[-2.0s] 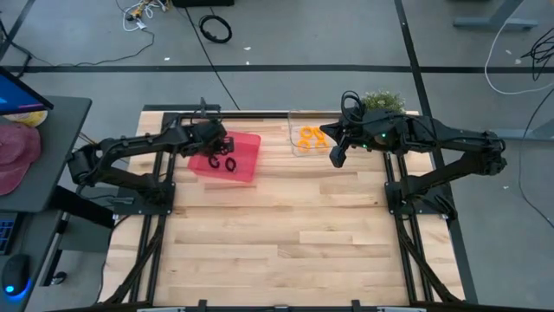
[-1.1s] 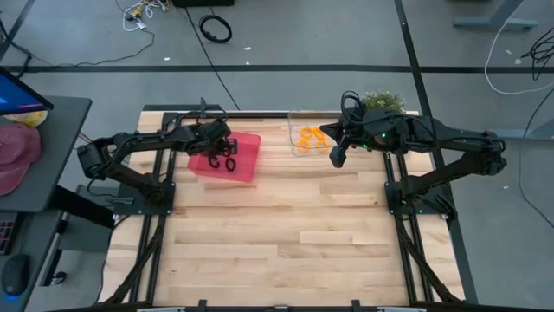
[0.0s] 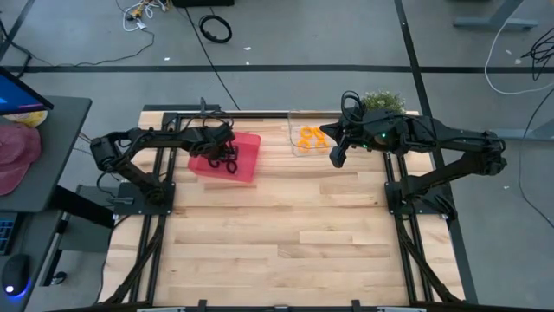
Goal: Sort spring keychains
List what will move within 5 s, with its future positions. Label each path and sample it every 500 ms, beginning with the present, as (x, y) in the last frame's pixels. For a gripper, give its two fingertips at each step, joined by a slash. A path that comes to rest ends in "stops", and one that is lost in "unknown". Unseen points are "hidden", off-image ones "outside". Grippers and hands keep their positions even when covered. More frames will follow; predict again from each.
robot's left gripper: (218, 155)/(222, 155) (218, 155)/(227, 156) (233, 146)/(241, 150) (250, 146)/(255, 153) (263, 169)/(265, 177) (260, 165)/(260, 165) (213, 151)/(213, 151) (177, 149)/(177, 149) (167, 150)/(167, 150) (192, 165)/(192, 165) (200, 173)/(200, 173)

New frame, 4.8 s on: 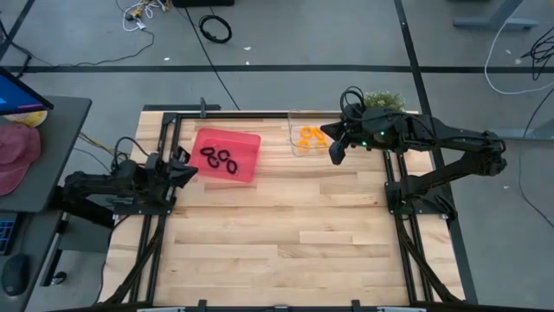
robot's left gripper: (198, 170)/(198, 170) (211, 183)/(211, 183) (216, 187)/(216, 187) stops
robot's right gripper: (321, 128)/(321, 128) (321, 129)/(322, 128) (321, 132)/(322, 131) (345, 134)/(345, 134) (355, 149)/(355, 149) (388, 143)/(388, 143) (380, 153)/(380, 153) (365, 166)/(365, 166) (354, 174)/(354, 174) (346, 183)/(346, 183) (345, 184)/(345, 183)

